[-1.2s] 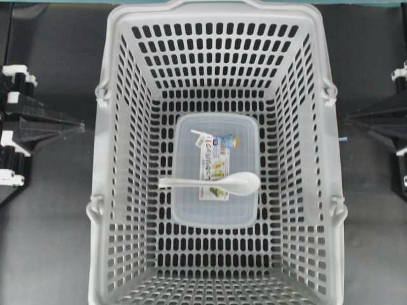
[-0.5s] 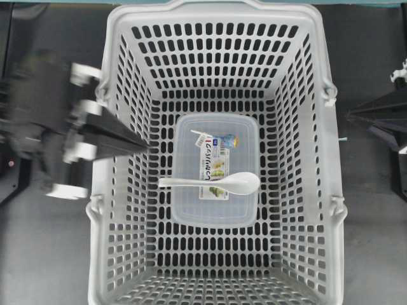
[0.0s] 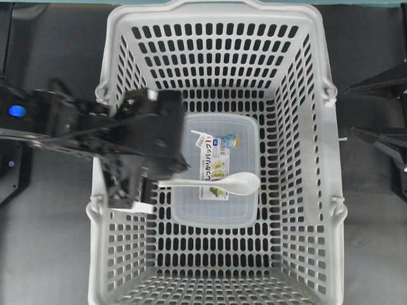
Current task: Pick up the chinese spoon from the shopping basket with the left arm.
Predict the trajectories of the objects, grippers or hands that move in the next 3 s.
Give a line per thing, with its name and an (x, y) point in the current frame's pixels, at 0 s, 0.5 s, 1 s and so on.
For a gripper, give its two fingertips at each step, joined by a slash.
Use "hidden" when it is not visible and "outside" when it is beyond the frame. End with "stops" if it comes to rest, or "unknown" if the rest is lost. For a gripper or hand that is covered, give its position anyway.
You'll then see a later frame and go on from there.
white chinese spoon: (213, 183) (213, 183) (213, 183) (213, 185) (221, 175) (229, 165) (235, 157)
left gripper: (188, 163)/(188, 169) (188, 161)/(184, 185) (191, 170)/(188, 192) (190, 180)/(189, 186) (193, 170)/(193, 176) (197, 160)/(196, 166) (200, 151)/(199, 158)

